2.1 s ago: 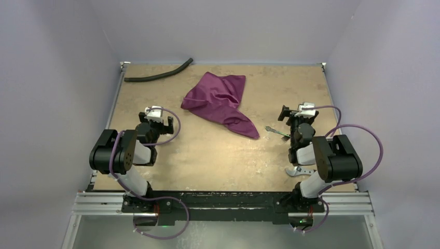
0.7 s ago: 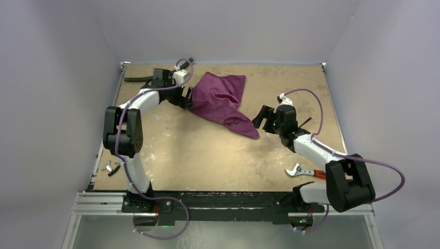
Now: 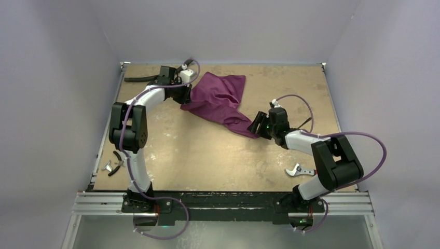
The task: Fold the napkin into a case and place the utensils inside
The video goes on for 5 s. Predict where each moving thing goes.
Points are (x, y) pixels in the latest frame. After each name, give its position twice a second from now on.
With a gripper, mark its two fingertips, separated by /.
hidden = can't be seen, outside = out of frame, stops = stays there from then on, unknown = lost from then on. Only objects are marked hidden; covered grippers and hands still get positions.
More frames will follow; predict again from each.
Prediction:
purple cloth napkin: (219, 103) (219, 102) (215, 81) (208, 98) (204, 120) (204, 128) (207, 124) (208, 123) (208, 123) (208, 123) (207, 116)
robot's left gripper: (190, 101)/(191, 101) (188, 98)/(189, 98) (165, 48)/(166, 48) (125, 53)/(126, 54) (152, 85)/(153, 85) (161, 80)/(162, 80) (147, 63)/(162, 70) (161, 109)/(171, 122) (168, 140)/(173, 157) (164, 152)/(167, 167) (165, 149)/(166, 149)
robot's right gripper: (248, 129)/(257, 132) (255, 126)/(255, 126) (254, 85)/(254, 85) (286, 73)/(286, 73) (251, 90)/(251, 90) (249, 75)/(249, 75) (240, 75)/(258, 74) (233, 100)/(248, 98) (231, 123)/(248, 120) (242, 146)/(261, 145) (250, 141)/(251, 141)

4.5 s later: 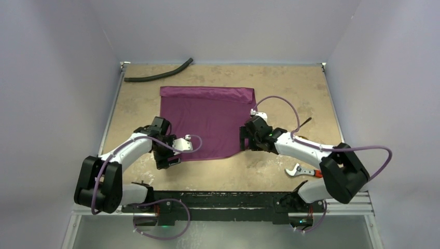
purple cloth napkin: (208, 123) (207, 115) (207, 107) (207, 104) (206, 103) (209, 110) (213, 119) (217, 128) (208, 147) (208, 143) (207, 140)
robot's left gripper: (164, 152)/(167, 167) (165, 147)/(166, 148) (166, 119)/(167, 120) (159, 77)/(159, 78) (156, 74)/(156, 75) (164, 28)/(165, 29) (151, 50)/(152, 50) (156, 143)/(157, 144) (158, 145)/(159, 146) (165, 129)/(166, 129) (163, 118)/(165, 120)
robot's right gripper: (243, 146)/(261, 146) (250, 140)/(250, 140) (249, 120)/(249, 120) (254, 93)/(254, 93) (250, 85)/(250, 85) (250, 52)/(250, 52) (258, 69)/(258, 69) (252, 153)/(252, 153) (246, 145)/(246, 145) (247, 134)/(254, 134) (247, 130)/(261, 131)

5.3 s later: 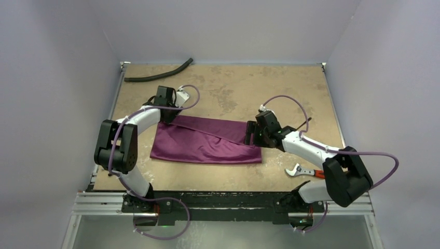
purple cloth napkin: (207, 140) (207, 140) (207, 140) (207, 140) (207, 140) (207, 140) (201, 134) (201, 128) stops
robot's left gripper: (162, 112)/(170, 118) (164, 122)/(172, 131) (164, 125)/(171, 135) (170, 116)/(178, 126) (181, 104)/(188, 113) (182, 107)/(188, 117) (174, 102)/(180, 111) (169, 98)/(175, 106) stops
robot's right gripper: (245, 142)/(259, 143) (243, 132)/(255, 135) (251, 120)/(261, 123) (257, 119)/(257, 119) (257, 120)/(257, 120) (256, 125)/(256, 125) (250, 118)/(250, 118) (247, 111)/(256, 113) (244, 134)/(249, 135) (246, 132)/(253, 133) (248, 133)/(248, 133)

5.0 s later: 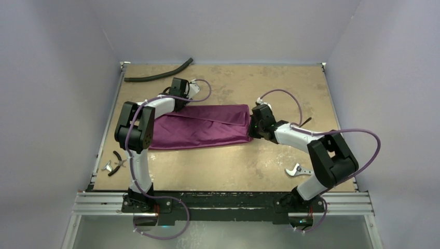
robot's left gripper: (169, 99)/(175, 106) (169, 100)/(175, 106) (169, 99)/(175, 107) (167, 97)/(176, 106) (166, 108)/(174, 117) (175, 108)/(181, 117) (183, 116)/(188, 126) (208, 112)/(213, 123) (230, 117)/(234, 128) (236, 114)/(240, 124) (239, 110)/(241, 115)
robot's right gripper: (248, 133)/(248, 133) (252, 141)/(256, 142) (243, 122)/(252, 123) (242, 125)/(251, 127) (241, 120)/(248, 122) (241, 117)/(245, 119) (245, 115)/(245, 115) (247, 111)/(248, 111) stops

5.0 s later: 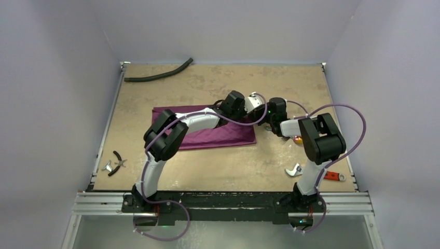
purple cloth napkin: (201, 127) (201, 127) (201, 127) (201, 127) (201, 128) (201, 128) (201, 128) (201, 128) (204, 126) (211, 120) (207, 120)
robot's left gripper: (239, 110)/(241, 115) (239, 109)/(239, 110) (227, 94)/(235, 106) (169, 114)/(176, 123) (156, 139)/(160, 145) (153, 122)/(160, 132) (140, 134)/(148, 141) (142, 140)/(148, 146) (143, 140)/(149, 145) (162, 131)/(166, 136) (158, 134)/(163, 138)
robot's right gripper: (246, 110)/(247, 113) (247, 108)/(249, 117) (254, 114)/(259, 121) (236, 125)/(245, 128) (242, 140)/(250, 143) (247, 140)/(257, 143) (251, 142)/(260, 146) (247, 142)/(253, 146) (254, 142)/(254, 142) (268, 134)/(268, 134) (246, 117)/(246, 117)

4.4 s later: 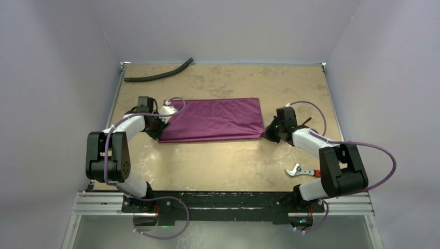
purple cloth napkin: (212, 120) (208, 120) (204, 120) (200, 120) (197, 120) (195, 121) stops
robot's left gripper: (155, 132)/(160, 137) (161, 134)/(166, 138) (158, 133)/(163, 136) (160, 131)/(165, 133) (161, 129)/(165, 130) (161, 128)/(165, 130) (161, 128)/(165, 129) (155, 123)/(161, 125) (176, 125)/(180, 128) (171, 139)/(175, 142) (170, 137)/(173, 140)
robot's right gripper: (262, 135)/(262, 135) (263, 119)/(263, 119) (217, 125)/(217, 125) (197, 125)/(197, 125) (182, 130)/(182, 130) (176, 129)/(176, 129) (173, 139)/(174, 139) (170, 133)/(178, 132) (211, 94)/(212, 94) (209, 99)/(213, 100) (214, 92)/(222, 93)

